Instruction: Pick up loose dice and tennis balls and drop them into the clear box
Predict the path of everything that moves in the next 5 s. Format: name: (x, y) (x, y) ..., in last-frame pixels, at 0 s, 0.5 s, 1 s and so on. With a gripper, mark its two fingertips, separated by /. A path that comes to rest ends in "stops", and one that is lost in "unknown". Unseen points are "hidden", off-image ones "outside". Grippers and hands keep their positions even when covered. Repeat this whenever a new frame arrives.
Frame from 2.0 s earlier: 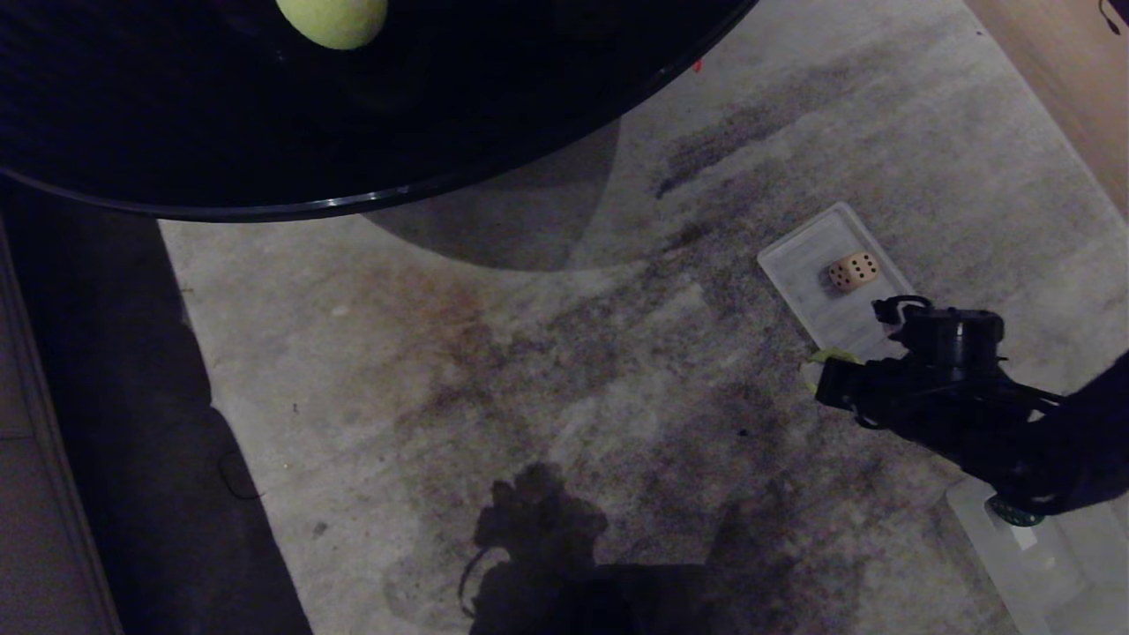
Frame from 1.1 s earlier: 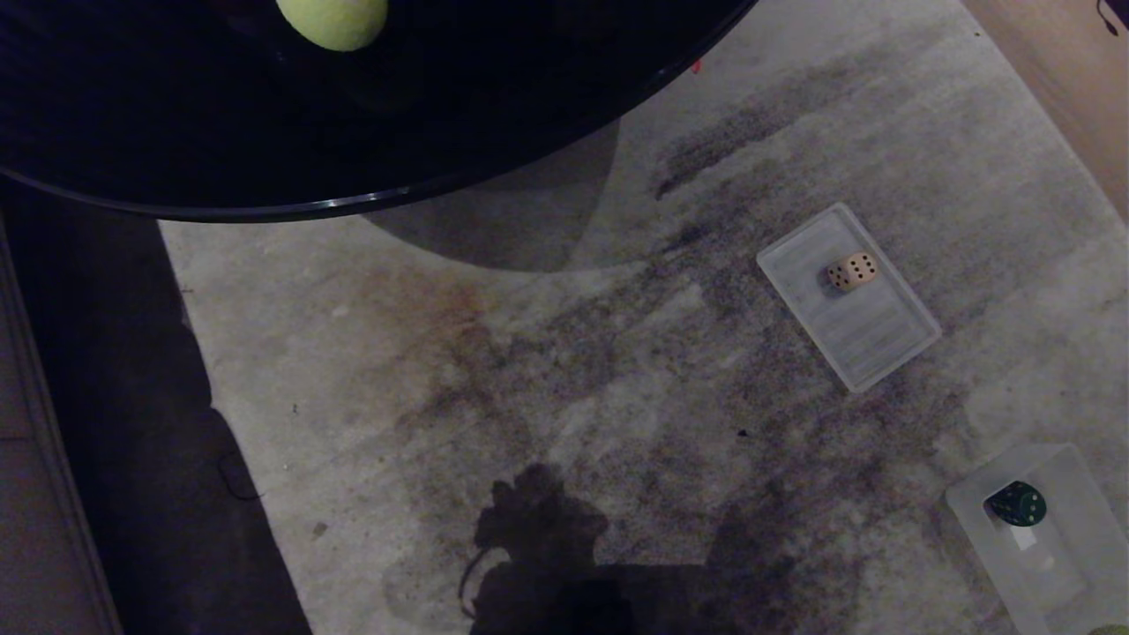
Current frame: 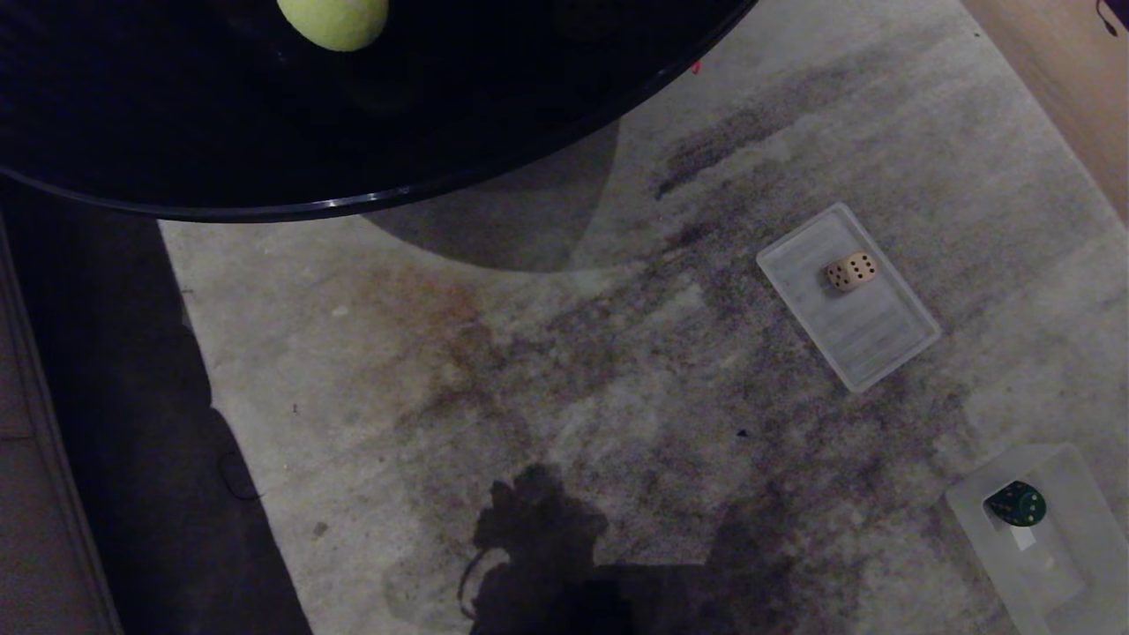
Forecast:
yellow tennis ball: hidden hidden hidden hidden hidden hidden hidden hidden (1080, 473) (989, 404) (939, 369)
wooden die: (850, 272) (848, 271) (796, 253) (649, 220) (590, 205) (577, 181) (577, 166) (577, 161) stops
robot gripper: outside outside outside outside outside outside outside outside (1028, 446)/(1037, 466) (974, 382)/(980, 400) (968, 349)/(970, 363)

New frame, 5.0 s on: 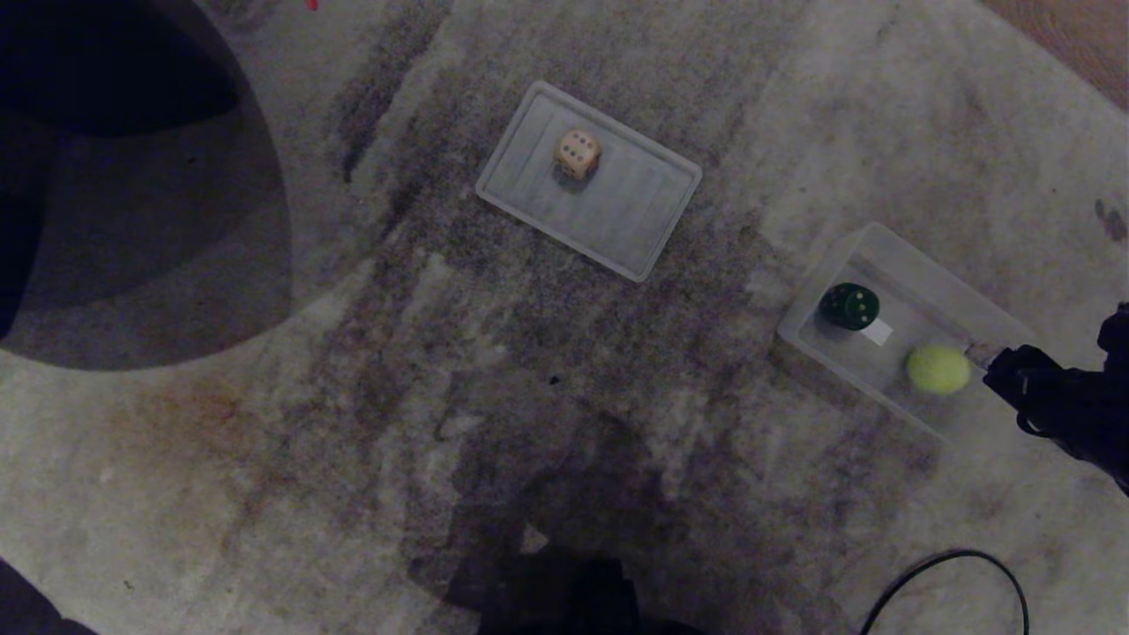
yellow tennis ball: (939, 369) (945, 367) (944, 370) (944, 370) (944, 370) (942, 371) (920, 383) (934, 404) (965, 439) (1023, 512) (1065, 579)
wooden die: (577, 155) (577, 155) (577, 155) (577, 155) (577, 155) (577, 157) (577, 188) (605, 198) (657, 209) (760, 232) (837, 263)
robot gripper: (968, 349)/(970, 363) (1009, 372)/(1016, 379) outside outside outside outside outside outside outside outside outside

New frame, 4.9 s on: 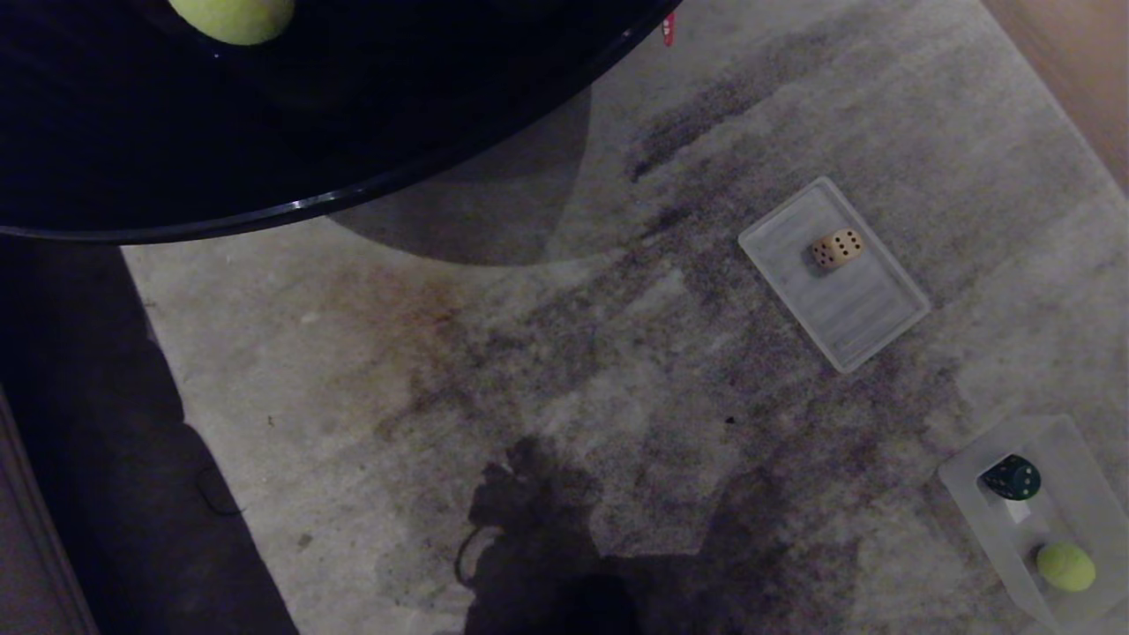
yellow tennis ball: (1065, 566) (1065, 612) hidden hidden (1074, 631) stops
wooden die: (836, 249) (839, 302) (845, 339) (859, 342) (877, 326) (886, 317) (888, 316) stops
robot gripper: outside outside outside outside outside outside outside (951, 351)/(956, 360) (895, 322)/(902, 333) (871, 316)/(879, 323) (866, 319)/(876, 326)

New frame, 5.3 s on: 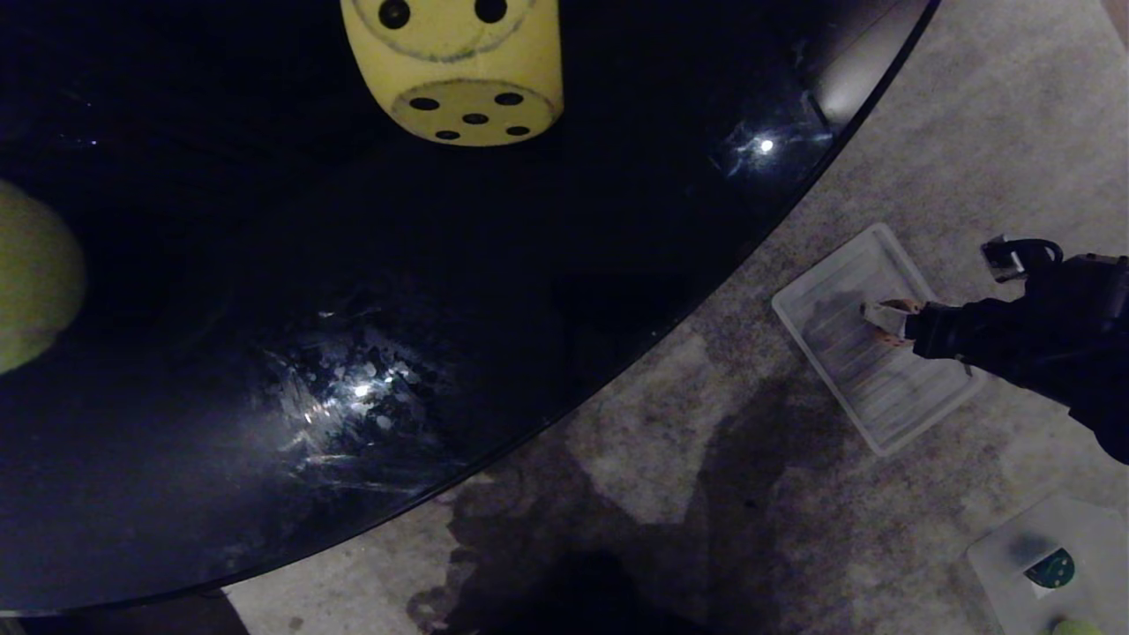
wooden die: (896, 323) (883, 334) (880, 336) (880, 336) (884, 336) (933, 351) (1039, 467) (1095, 553) (1108, 588) (1121, 623) (1124, 630)
robot gripper: (863, 310)/(875, 325) (861, 325)/(870, 336) (851, 346)/(864, 346) (851, 350)/(862, 346) (857, 344)/(865, 344) (902, 357)/(909, 355) (1002, 482)/(1009, 475) outside outside outside outside

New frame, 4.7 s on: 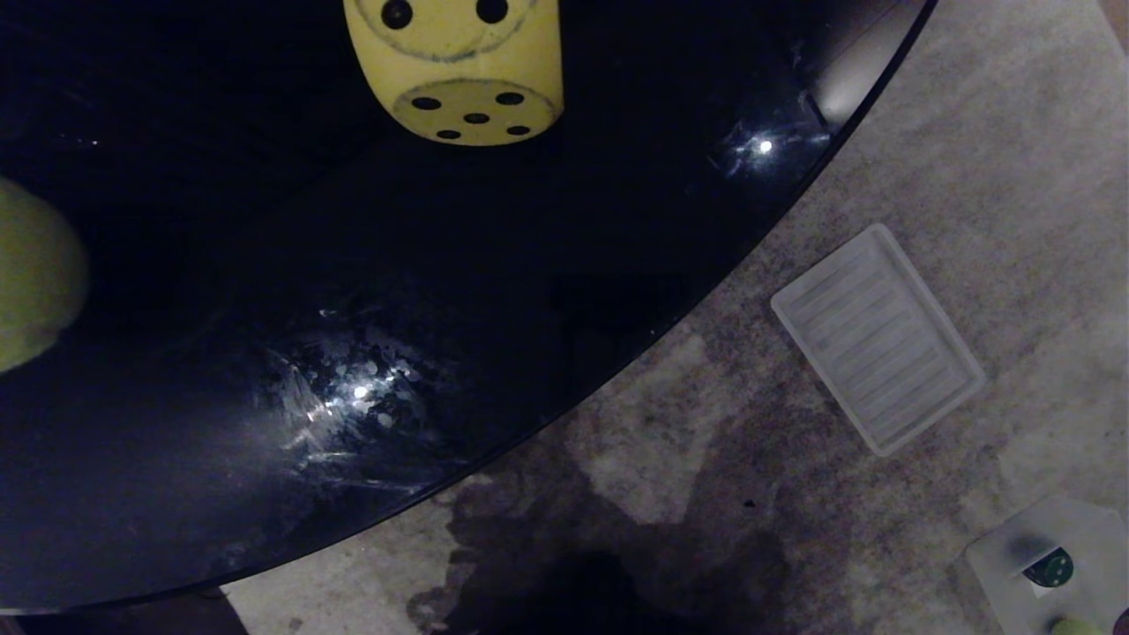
yellow tennis ball: (1076, 630) (1087, 602) (1094, 536) (1084, 509) (1047, 458) (987, 399) (928, 340) (896, 309) (896, 309) (896, 309) (898, 300)
wooden die: (1124, 630) (1124, 630) (1124, 628) (1124, 627) (1124, 626) (1124, 627) (1124, 628) (1116, 574) (1085, 462) (969, 367) (925, 345)
robot gripper: outside outside outside outside outside outside outside outside (1050, 472)/(1059, 465) (938, 371)/(945, 369) (955, 369)/(962, 370)

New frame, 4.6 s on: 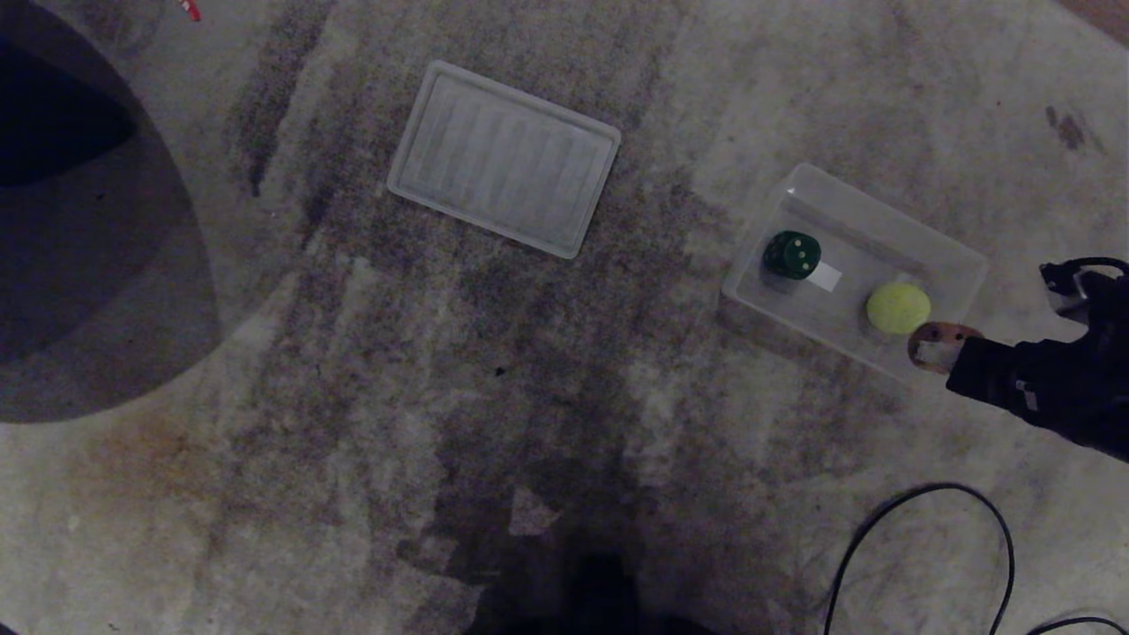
yellow tennis ball: (896, 309) (899, 298) (902, 287) stops
wooden die: (946, 347) (920, 345) (894, 342) (884, 340) stops
robot gripper: (916, 351)/(923, 349) (965, 373)/(972, 375) (1014, 395)/(1021, 401) outside outside outside outside outside outside outside outside

